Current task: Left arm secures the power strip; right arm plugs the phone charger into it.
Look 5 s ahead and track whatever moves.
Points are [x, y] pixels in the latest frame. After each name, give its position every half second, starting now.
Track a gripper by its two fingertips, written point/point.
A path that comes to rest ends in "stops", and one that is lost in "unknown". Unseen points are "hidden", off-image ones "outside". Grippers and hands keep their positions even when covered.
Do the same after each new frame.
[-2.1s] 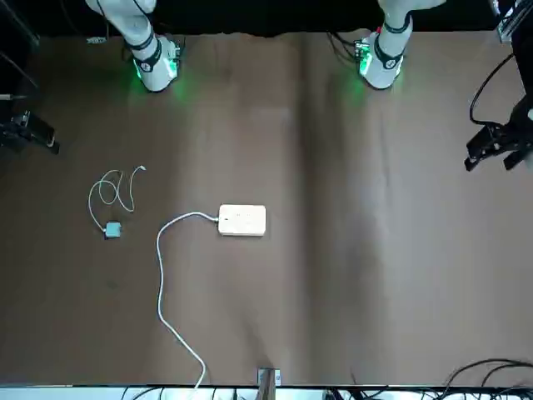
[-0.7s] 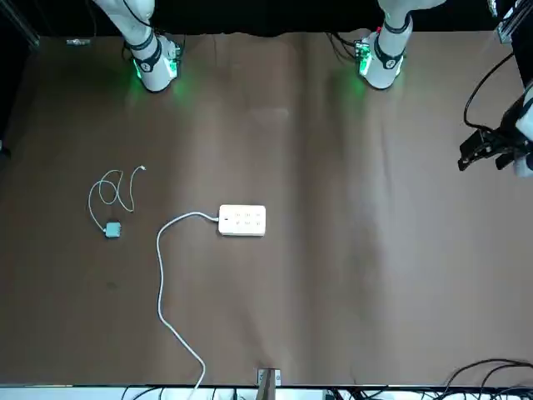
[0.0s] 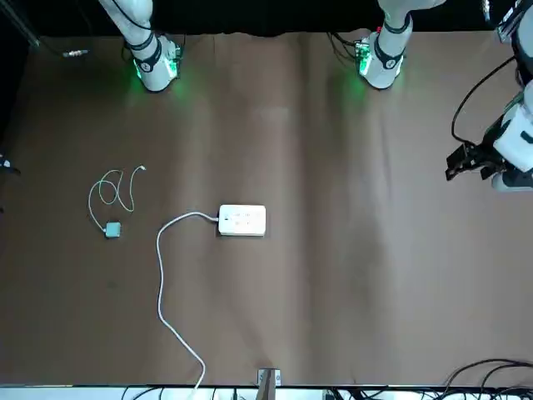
left gripper: [19, 173]/[3, 211] [45, 186]/[39, 223] [64, 194]/[60, 230] [82, 202]/[78, 235] [99, 209]/[96, 240] [103, 214]/[99, 244] [108, 217]/[103, 246] [111, 216]/[107, 244] stops
right gripper: [448, 179]/[484, 178] [422, 190]/[453, 190] [399, 198]/[424, 199] [375, 204]/[397, 208] [352, 211]/[370, 217] [338, 215]/[354, 218] [319, 215]/[334, 215] [301, 213]/[315, 213] [282, 214]/[295, 214] [268, 215]/[279, 215] [258, 216]/[269, 218]

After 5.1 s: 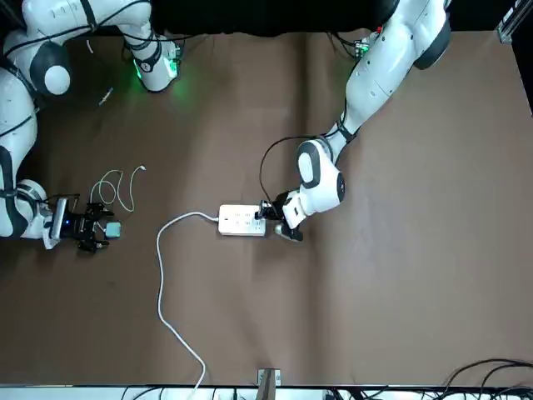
light blue phone charger: [113, 230] [113, 230] [113, 230] [113, 230] [113, 230] [113, 230] [113, 230] [113, 230] [98, 233] [81, 235] [66, 236]
left gripper: [113, 214]/[109, 243] [113, 218]/[108, 246] [115, 220]/[110, 247] [116, 220]/[112, 246] [117, 220]/[113, 245] [116, 220]/[113, 243] [116, 221]/[114, 241] [116, 222]/[114, 238] [101, 224]/[99, 242] [84, 226]/[82, 245] [70, 226]/[67, 246]

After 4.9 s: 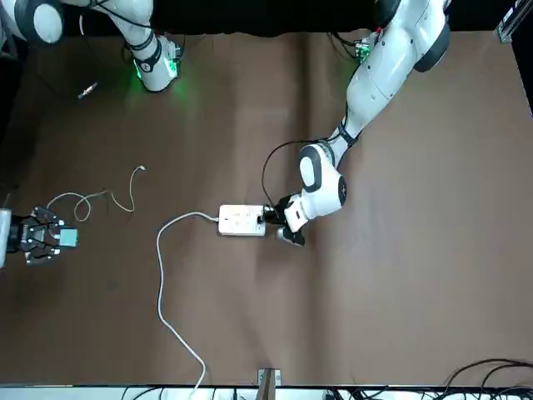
light blue phone charger: [68, 238] [60, 232] [81, 231] [110, 227] [139, 222] [159, 218] hidden hidden hidden hidden hidden
left gripper: [72, 227]/[70, 248] [66, 222]/[61, 242] [88, 223]/[82, 236] [118, 220]/[112, 230] [147, 217]/[142, 224] [177, 205]/[173, 211] [210, 185]/[206, 191] [231, 187]/[227, 194] [236, 198]/[233, 206] [239, 206]/[236, 214] [241, 208]/[238, 216]

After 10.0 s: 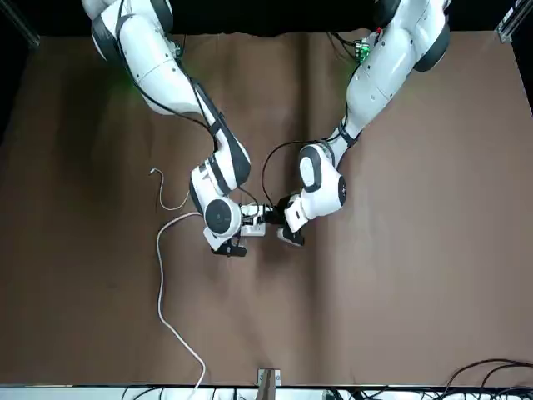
left gripper: [241, 211]/[236, 224] [235, 222]/[232, 230] [201, 233]/[198, 239] [134, 229]/[131, 235] [84, 195]/[80, 201] [49, 170]/[46, 176] [35, 161]/[31, 167] [42, 166]/[39, 172] [60, 172]/[57, 178] [66, 170]/[63, 176] [69, 169]/[66, 175]
right gripper: [258, 222]/[267, 222] [258, 222]/[267, 222] [255, 221]/[266, 223] [253, 223]/[267, 229] [257, 226]/[275, 233] [275, 221]/[294, 229] [304, 222]/[325, 230] [332, 223]/[356, 231] [366, 222]/[393, 230] [408, 213]/[442, 217] [445, 200]/[484, 201]

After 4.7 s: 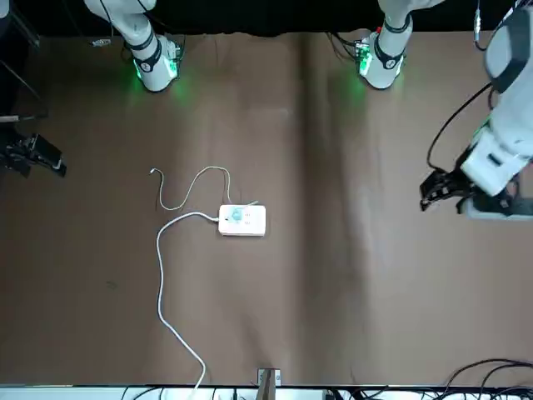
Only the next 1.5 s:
right gripper: [422, 209]/[459, 212] [455, 194]/[494, 195] [457, 173]/[497, 173] [459, 171]/[499, 169]

